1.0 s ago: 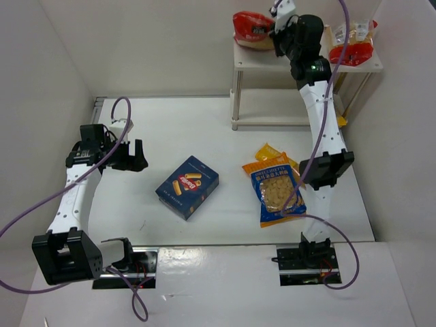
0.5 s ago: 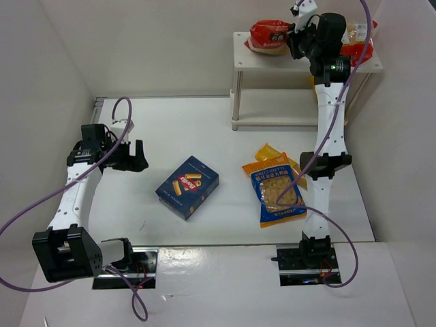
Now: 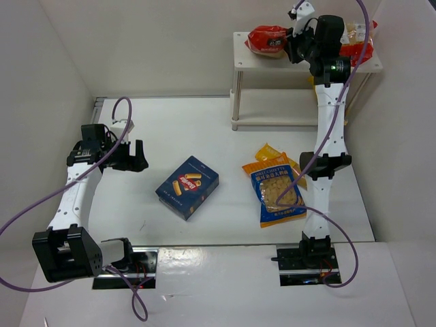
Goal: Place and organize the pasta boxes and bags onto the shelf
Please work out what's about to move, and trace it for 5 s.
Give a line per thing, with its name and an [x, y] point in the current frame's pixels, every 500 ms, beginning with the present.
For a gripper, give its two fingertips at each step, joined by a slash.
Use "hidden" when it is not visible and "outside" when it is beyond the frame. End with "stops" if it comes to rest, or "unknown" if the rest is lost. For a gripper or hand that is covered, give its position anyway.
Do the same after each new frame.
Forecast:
red and clear pasta bag: [268, 41] [267, 45] [268, 48] [269, 49] stops
robot's left gripper: [127, 162]/[147, 165] [128, 162]/[148, 165] [128, 162]/[148, 165] [128, 161]/[148, 165] [129, 162]/[148, 165] [129, 162]/[149, 166] [130, 162]/[150, 166] [130, 162]/[150, 166] [128, 162]/[148, 166] [118, 160]/[141, 165] [117, 161]/[140, 166]
robot's right gripper: [284, 48]/[287, 46] [281, 55]/[289, 51] [285, 63]/[302, 57] [296, 63]/[316, 57] [282, 72]/[301, 64] [278, 80]/[296, 72] [278, 85]/[296, 77] [281, 114]/[301, 105] [277, 156]/[297, 148] [285, 163]/[308, 157] [289, 162]/[311, 156]

